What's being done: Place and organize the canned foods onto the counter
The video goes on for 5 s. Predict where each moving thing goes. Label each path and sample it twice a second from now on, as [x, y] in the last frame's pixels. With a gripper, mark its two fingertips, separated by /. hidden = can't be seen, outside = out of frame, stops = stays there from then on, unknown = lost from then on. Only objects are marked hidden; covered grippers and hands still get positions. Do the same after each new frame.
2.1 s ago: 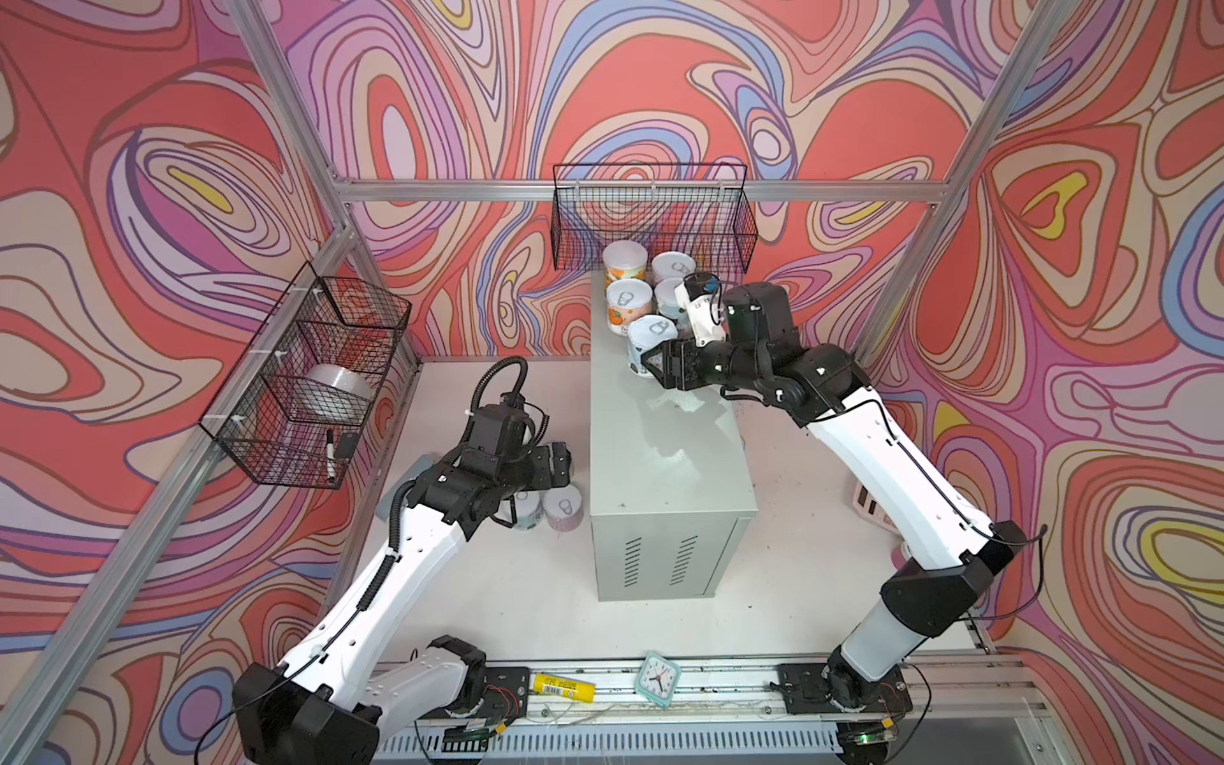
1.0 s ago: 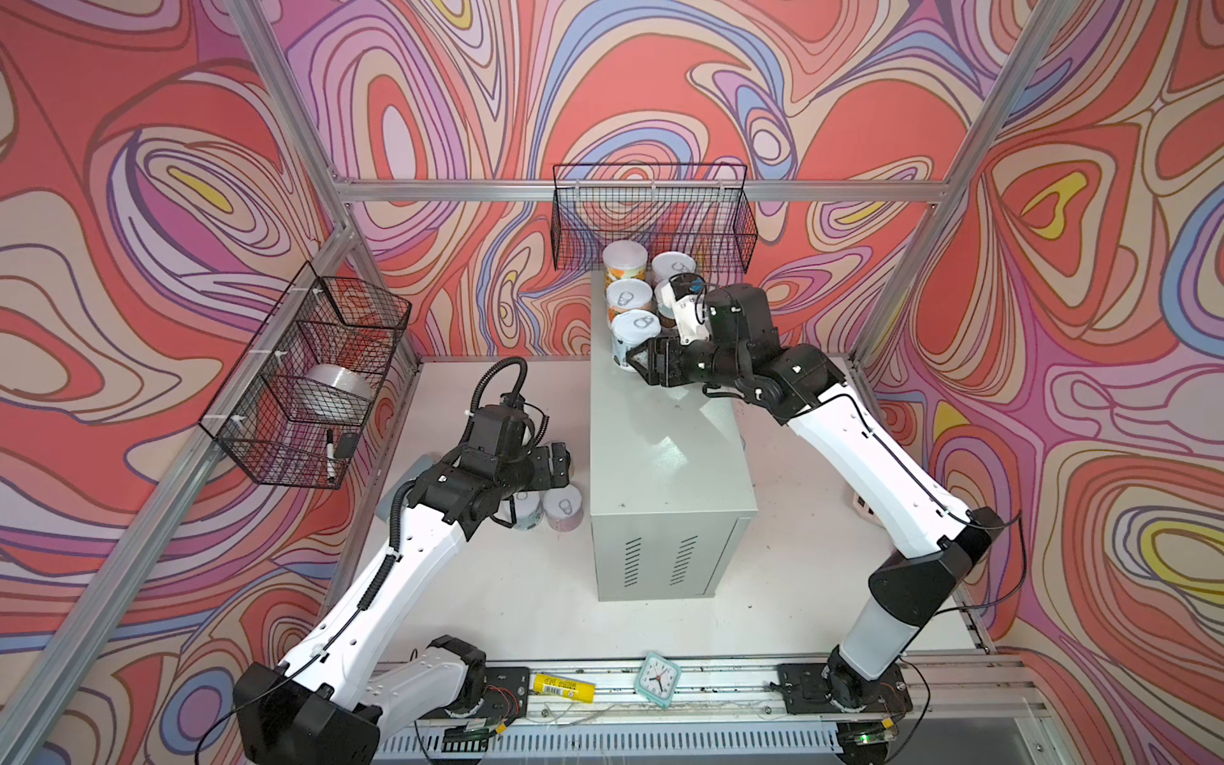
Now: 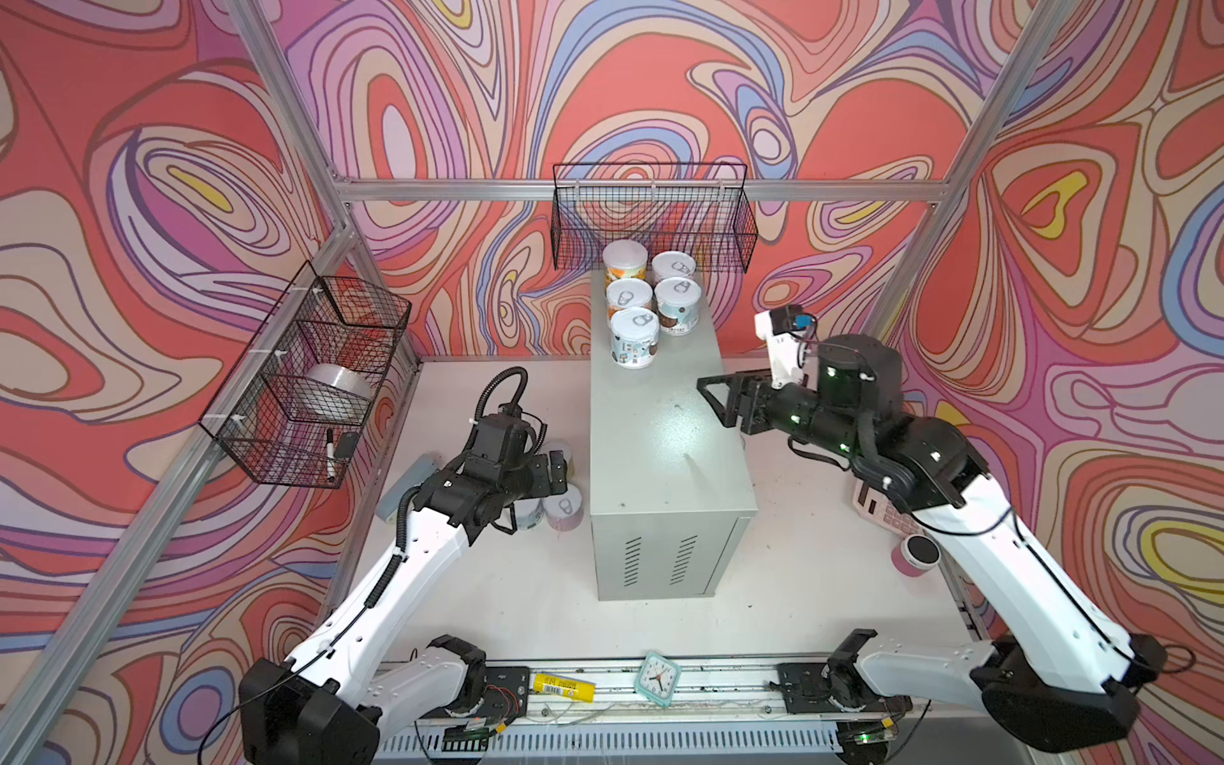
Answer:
robot's left gripper: [515, 472]/[563, 467] [501, 493]/[552, 485] [499, 502]/[548, 492] [492, 500]/[539, 486] [493, 502]/[538, 487] [498, 512]/[537, 498] [501, 517]/[533, 506] [489, 463]/[527, 453] [511, 421]/[557, 424] [587, 400]/[631, 418] [627, 387]/[669, 410]
robot's right gripper: [700, 384]/[734, 379] [750, 455]/[795, 456] [742, 472]/[785, 476] [732, 469]/[774, 472] [732, 470]/[771, 474] [729, 469]/[767, 474] [729, 471]/[767, 476] [751, 464]/[790, 471] [763, 458]/[804, 464] [780, 439]/[823, 445] [771, 433]/[810, 438]

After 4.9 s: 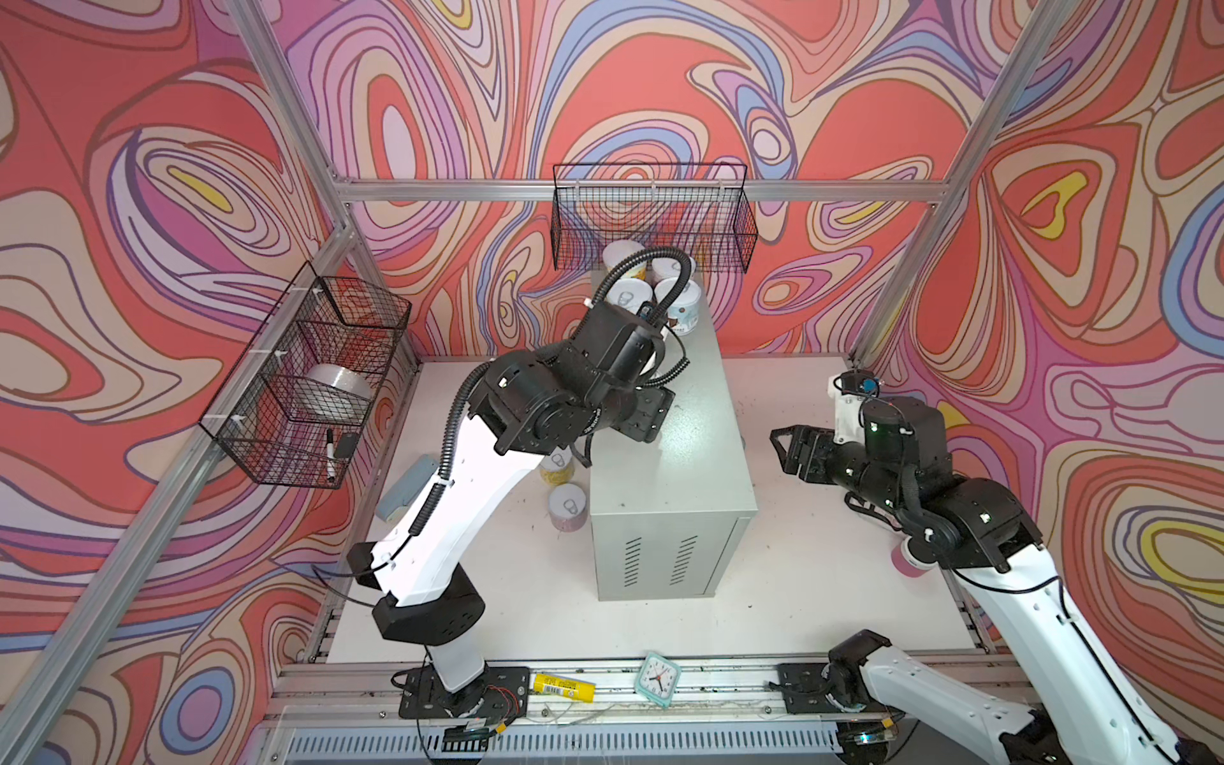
white and light blue can: hidden hidden hidden [660, 396] [660, 396] [660, 396] [660, 396] [660, 386] [670, 373] [679, 359] [680, 348]
robot's left gripper: [622, 383]/[665, 405] [634, 386]/[674, 409] [640, 378]/[690, 405] [637, 338]/[697, 367] [501, 363]/[571, 378] [501, 430]/[557, 428] stops
robot's right gripper: [773, 434]/[812, 439] [759, 426]/[796, 429] [754, 419]/[791, 421] [758, 398]/[797, 398] [747, 393]/[786, 391] [722, 398]/[760, 390] [651, 408]/[689, 387] [644, 399]/[686, 383] [648, 389]/[690, 376] [669, 366]/[707, 359] [677, 351]/[709, 347]

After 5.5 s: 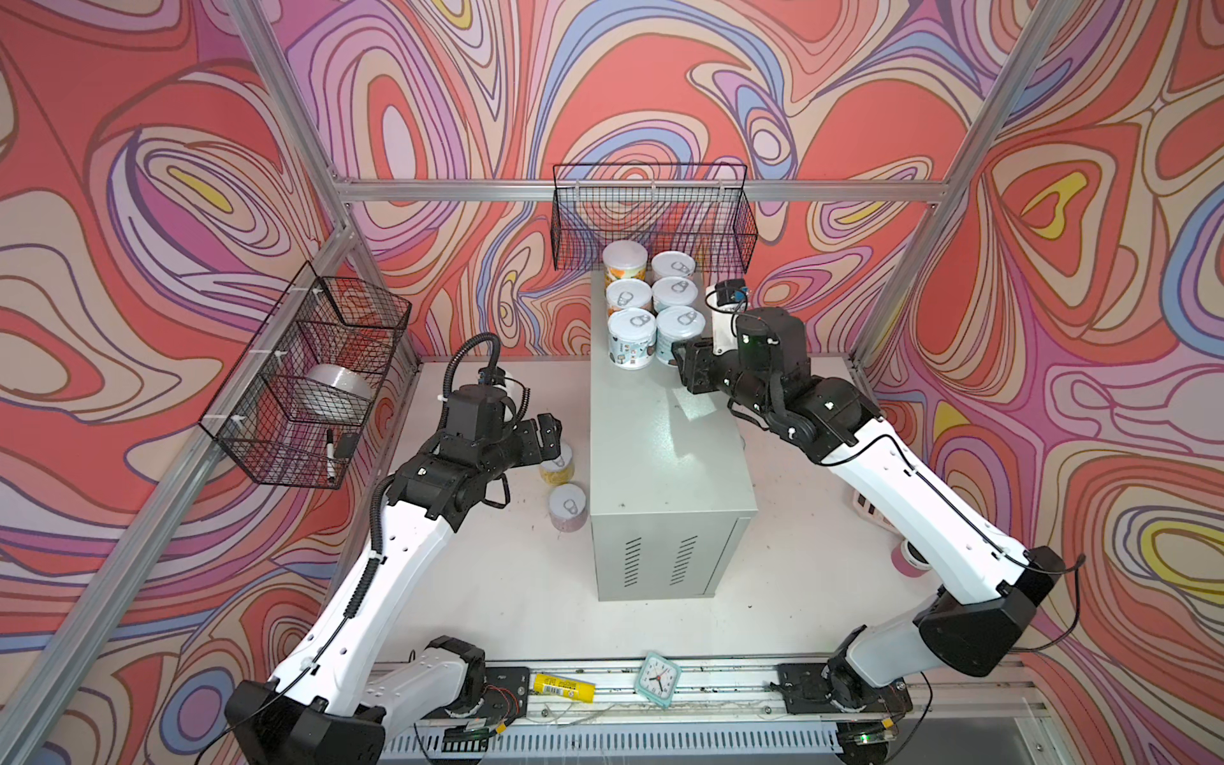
robot's left gripper: [511, 433]/[558, 426] [510, 433]/[559, 426] [511, 460]/[559, 453] [521, 510]/[568, 504] [523, 512]/[569, 505] [526, 513]/[571, 506] [528, 512]/[572, 505] [530, 509]/[574, 503] stops
robot's right gripper: [674, 346]/[699, 343] [673, 349]/[708, 345] [769, 384]/[812, 390] [744, 478]/[784, 484] [724, 492]/[761, 498] [718, 501]/[754, 507] [714, 512]/[750, 516] [708, 505]/[743, 508] [710, 494]/[745, 497] stops

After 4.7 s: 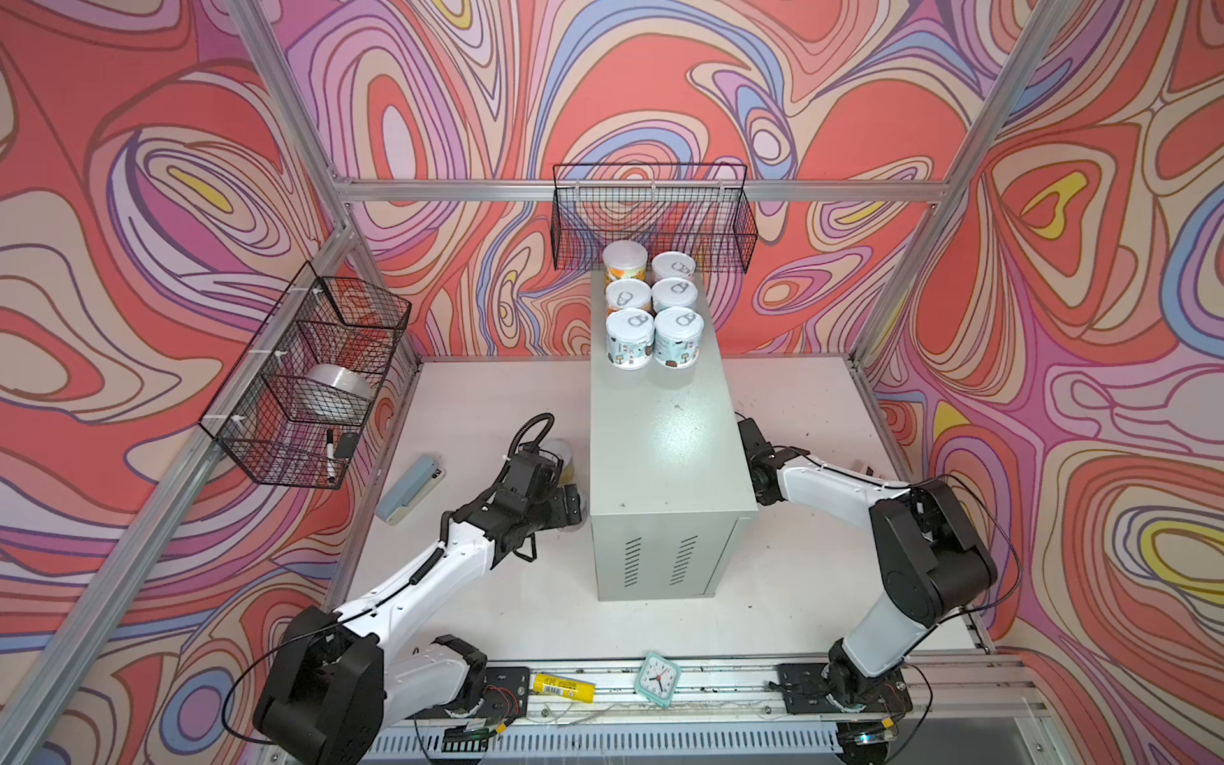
yellow-green can: hidden hidden hidden hidden [761, 392] [736, 382] hidden hidden hidden [652, 388] [647, 386]
robot's right gripper: [712, 487]/[748, 489] [712, 488]/[746, 490] [717, 493]/[749, 494] [763, 452]/[802, 454] [762, 389]/[805, 386] [688, 385]/[730, 373] [639, 389]/[678, 373] [627, 389]/[669, 372] [625, 378]/[671, 361] [664, 400]/[693, 389] [649, 403]/[673, 394]

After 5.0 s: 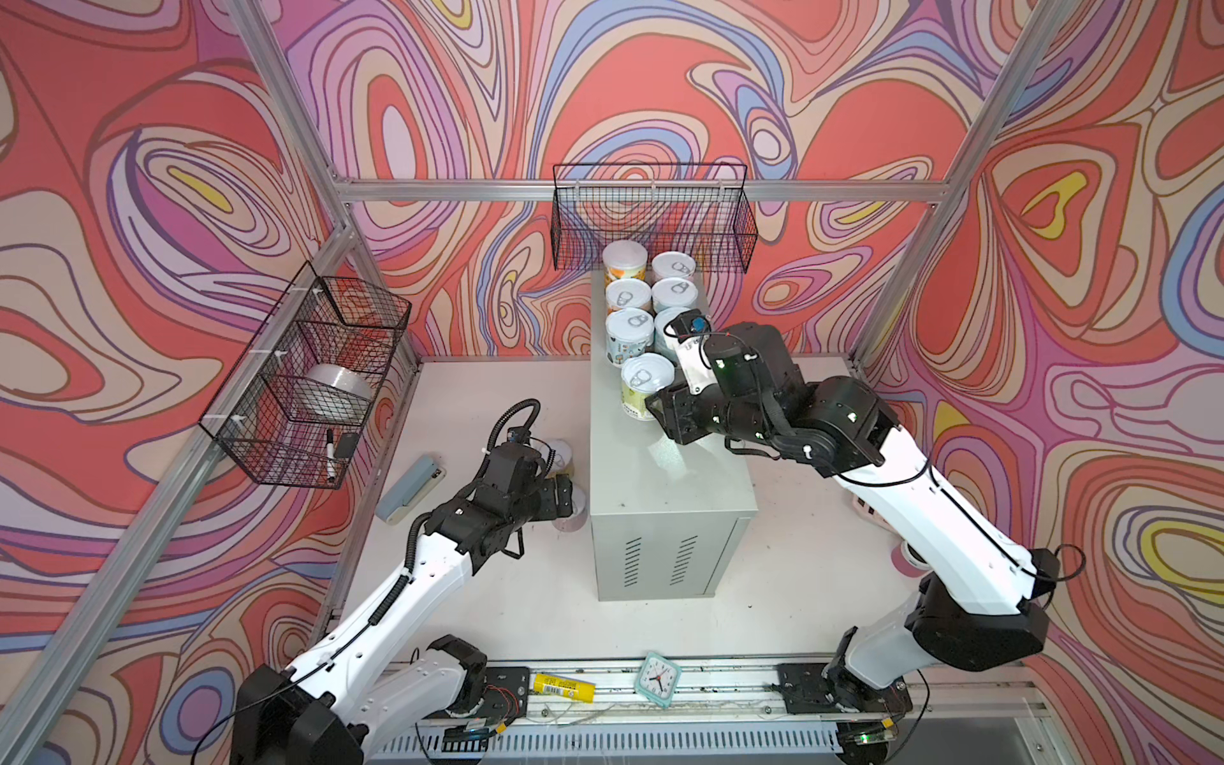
robot's left gripper: [523, 490]/[569, 487] [523, 489]/[569, 486] [522, 490]/[569, 487] [523, 494]/[569, 491] [509, 507]/[558, 502] [528, 509]/[575, 504] [544, 505]/[588, 501] [545, 508]/[582, 505] [536, 511]/[569, 509] [487, 470]/[529, 465] [498, 438]/[544, 444]
robot's right gripper: [647, 403]/[671, 394] [635, 401]/[661, 391] [631, 396]/[660, 385] [769, 372]/[812, 372] [767, 426]/[807, 435] [753, 436]/[791, 446] [752, 434]/[789, 444] [748, 435]/[784, 445] [748, 436]/[784, 446] [758, 434]/[795, 444] [779, 411]/[818, 421]

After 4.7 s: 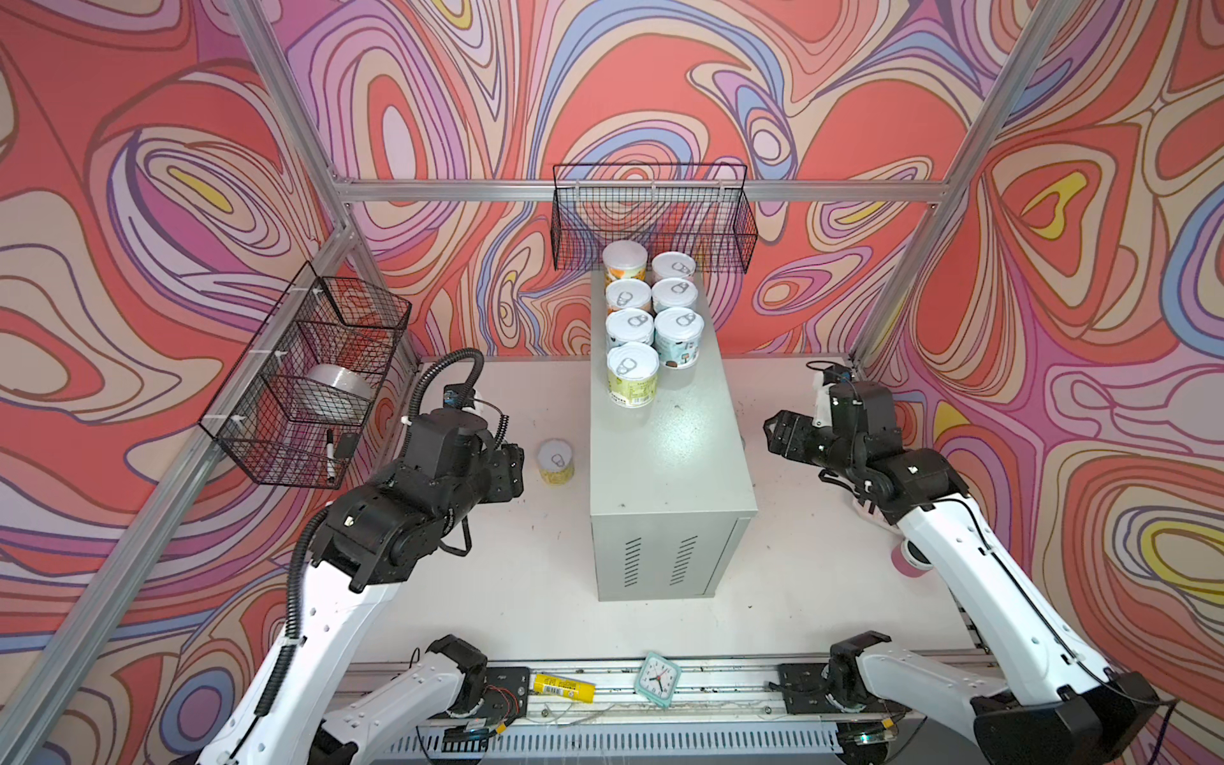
pink can: hidden hidden hidden hidden hidden hidden [683, 419] [683, 417] [683, 415] [685, 396] [686, 380]
robot's left gripper: [475, 457]/[520, 454] [534, 423]/[580, 438] [612, 396]/[654, 420] [656, 404]/[695, 431] [666, 399]/[713, 431] [671, 362]/[729, 399] [602, 345]/[669, 380] [469, 400]/[539, 407] [500, 423]/[557, 423] [509, 421]/[564, 420] [511, 422]/[564, 421]
robot's right gripper: [767, 424]/[805, 433] [783, 410]/[822, 420] [791, 404]/[831, 414] [788, 403]/[828, 410] [779, 403]/[820, 410] [770, 401]/[808, 407] [764, 398]/[795, 394] [693, 428]/[727, 410] [674, 427]/[711, 408] [683, 408]/[717, 396] [677, 394]/[707, 385]

